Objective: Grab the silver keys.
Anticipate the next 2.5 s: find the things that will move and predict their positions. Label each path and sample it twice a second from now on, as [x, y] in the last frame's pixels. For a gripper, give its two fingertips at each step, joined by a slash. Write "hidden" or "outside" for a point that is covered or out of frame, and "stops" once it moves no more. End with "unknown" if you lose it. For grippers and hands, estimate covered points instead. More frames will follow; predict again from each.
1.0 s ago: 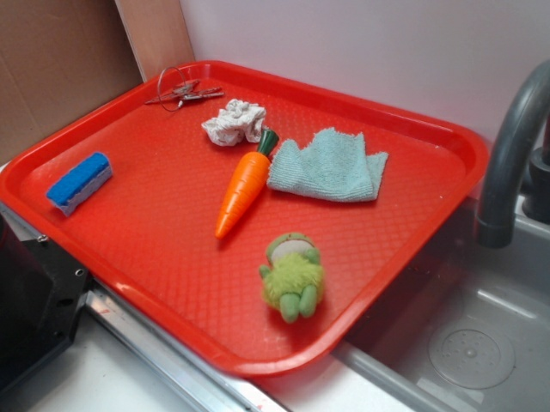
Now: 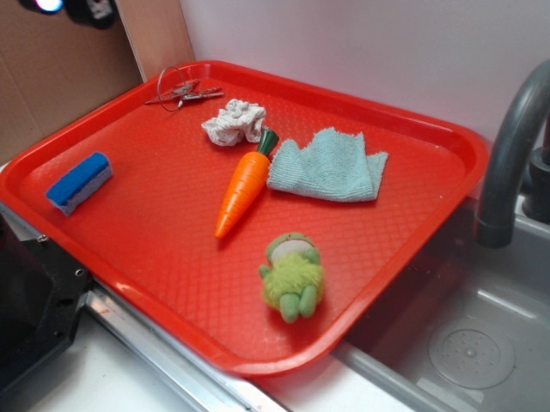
silver keys on a wire ring: [182, 92] [182, 92] [182, 92] [182, 92] [182, 91] [161, 94]
robot's right gripper: [64, 16]/[109, 28] [121, 50]/[163, 67] [126, 61]/[169, 76] [158, 95]/[203, 103] [171, 97]/[200, 104] [159, 84]/[171, 87]

